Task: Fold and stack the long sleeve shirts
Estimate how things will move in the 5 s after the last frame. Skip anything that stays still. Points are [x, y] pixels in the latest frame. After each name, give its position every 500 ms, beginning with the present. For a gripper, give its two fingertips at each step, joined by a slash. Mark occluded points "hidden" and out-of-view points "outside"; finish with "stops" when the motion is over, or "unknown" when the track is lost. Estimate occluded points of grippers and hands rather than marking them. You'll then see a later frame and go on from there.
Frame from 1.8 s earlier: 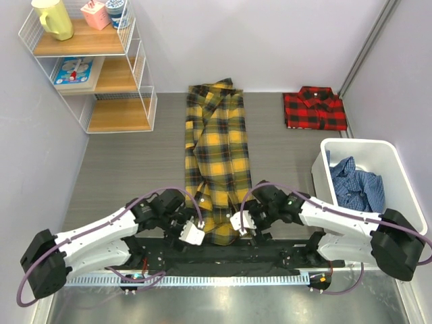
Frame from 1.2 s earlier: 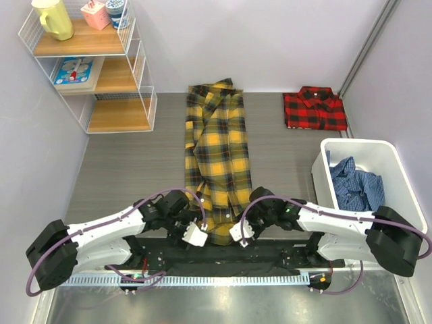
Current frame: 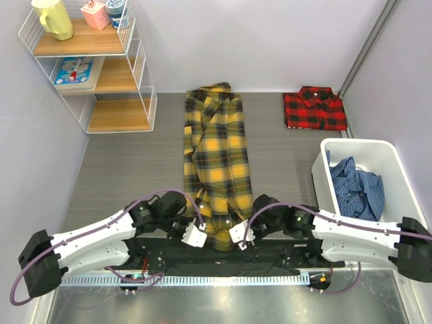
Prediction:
yellow plaid shirt: [217, 167] [216, 168] [216, 156] [216, 143] [217, 138] stops
robot's left gripper: [193, 234]/[192, 235] [191, 237]/[191, 238] [191, 222]/[191, 222] [200, 145]/[200, 145] [197, 145]/[197, 146] [179, 126]/[187, 131] [195, 142]/[203, 146] [193, 139]/[202, 143] [198, 134]/[208, 138] [206, 140]/[207, 141] [199, 129]/[199, 129]
robot's right gripper: [242, 228]/[242, 228] [244, 228]/[244, 228] [240, 209]/[240, 209] [233, 140]/[233, 140] [233, 142]/[233, 142] [239, 125]/[244, 112] [239, 141]/[241, 139] [221, 148]/[224, 146] [222, 146]/[227, 144] [220, 143]/[225, 141] [218, 146]/[224, 145]

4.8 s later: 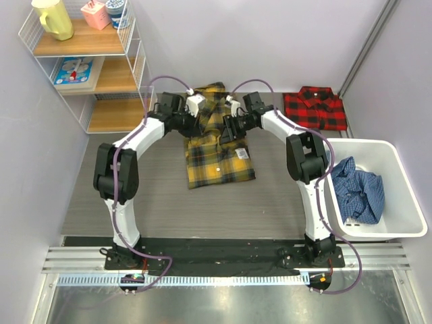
yellow plaid shirt: [217, 138] [217, 138] [217, 138] [217, 138] [218, 137] [218, 135] [220, 138] [220, 149] stops
robot's left gripper: [201, 134]/[201, 134] [198, 123]/[206, 129] [213, 144]/[219, 150] [208, 143]/[213, 147] [205, 141]/[208, 143] [196, 137]/[205, 142] [199, 149]/[207, 153] [193, 184]/[198, 186] [196, 168]/[204, 170] [200, 171]/[208, 165] [211, 172]/[218, 173]
robot's right gripper: [218, 144]/[224, 143] [220, 146]/[226, 144] [221, 142]/[227, 141] [219, 140]/[222, 140] [213, 144]/[216, 143] [221, 142]/[226, 141] [243, 146]/[247, 146] [245, 188]/[247, 188] [237, 168]/[240, 167] [229, 172]/[232, 174] [231, 176]/[235, 177]

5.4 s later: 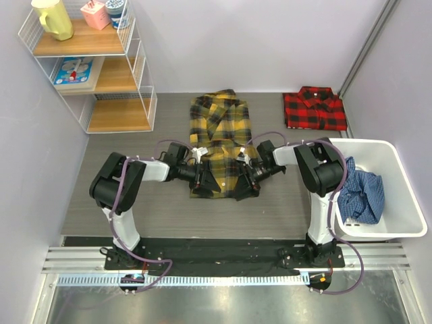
robot's left gripper: [212, 194]/[220, 190] [216, 161]/[223, 161] [208, 156]/[215, 151] [197, 149]/[205, 148] [193, 161]/[202, 162] [194, 158]/[203, 160] [199, 161]/[202, 161] [201, 158]/[202, 158] [200, 159]/[200, 159] stops
robot's right gripper: [234, 196]/[237, 199] [230, 154]/[232, 155] [225, 156]/[227, 157] [231, 148]/[237, 149] [249, 165]/[259, 166] [247, 163]/[255, 164] [247, 162]/[250, 162] [247, 161]/[248, 161] [244, 159]/[244, 159] [242, 157]/[247, 156] [247, 160]/[247, 160]

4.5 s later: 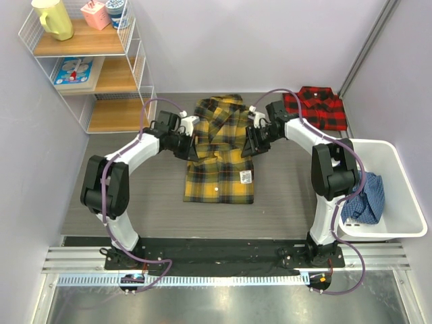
yellow plaid shirt: [221, 151] [221, 150] [220, 150] [221, 148] [221, 148] [221, 148] [224, 147] [227, 143] [232, 143] [231, 146] [231, 149]
robot's left gripper: [198, 160]/[198, 160] [198, 160]/[198, 160] [195, 158]/[195, 158] [193, 160]/[195, 161] [183, 140]/[193, 141] [202, 179]/[208, 173] [214, 193]/[221, 191] [199, 197]/[206, 188] [217, 171]/[224, 168] [198, 183]/[208, 182] [205, 193]/[207, 209]
robot's right gripper: [242, 157]/[247, 156] [247, 160]/[247, 160] [244, 157]/[244, 157] [246, 162]/[246, 162] [240, 147]/[253, 145] [229, 177]/[236, 185] [225, 190]/[233, 196] [237, 188]/[240, 196] [238, 161]/[243, 167] [236, 166]/[243, 168] [227, 149]/[230, 149]

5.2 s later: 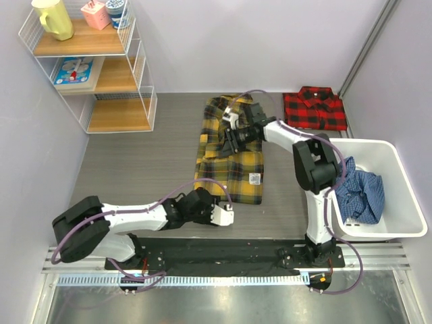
yellow plaid shirt: [231, 150] [230, 152] [229, 157] [228, 162] [226, 180] [225, 202] [225, 203] [226, 203] [226, 201] [225, 195] [224, 191]
robot's left gripper: [209, 198]/[208, 212] [218, 198]/[218, 198] [219, 216]/[219, 216] [225, 174]/[225, 174] [217, 176]/[217, 176] [213, 200]/[214, 204] [211, 195]/[215, 207] [212, 204]/[214, 207] [217, 193]/[217, 193] [215, 176]/[215, 177] [213, 164]/[213, 164]
robot's right gripper: [220, 157]/[222, 156] [220, 167]/[221, 166] [217, 177]/[220, 176] [232, 141]/[235, 140] [233, 155]/[236, 154] [233, 178]/[237, 177] [224, 146]/[229, 144] [221, 163]/[225, 160] stops

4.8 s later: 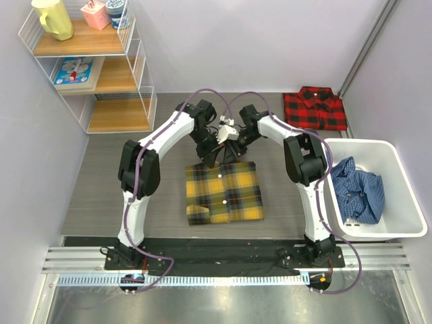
yellow plaid shirt: [224, 192] [223, 188] [221, 186] [221, 186] [221, 186] [219, 181] [220, 175] stops
robot's left gripper: [213, 167]/[213, 167] [213, 161]/[213, 161] [205, 146]/[208, 152] [191, 152]/[197, 157] [193, 160]/[197, 164] [194, 159]/[194, 159] [192, 155]/[192, 156] [183, 143]/[193, 149] [196, 144]/[209, 153] [212, 195]/[223, 188] [199, 198]/[209, 188]
robot's right gripper: [223, 165]/[225, 164] [222, 163]/[225, 162] [229, 142]/[235, 139] [242, 152]/[248, 149] [243, 162]/[245, 160] [244, 156]/[244, 156] [242, 152]/[242, 152] [240, 138]/[250, 136] [235, 140]/[240, 138] [224, 186]/[231, 188] [233, 193]/[237, 200]

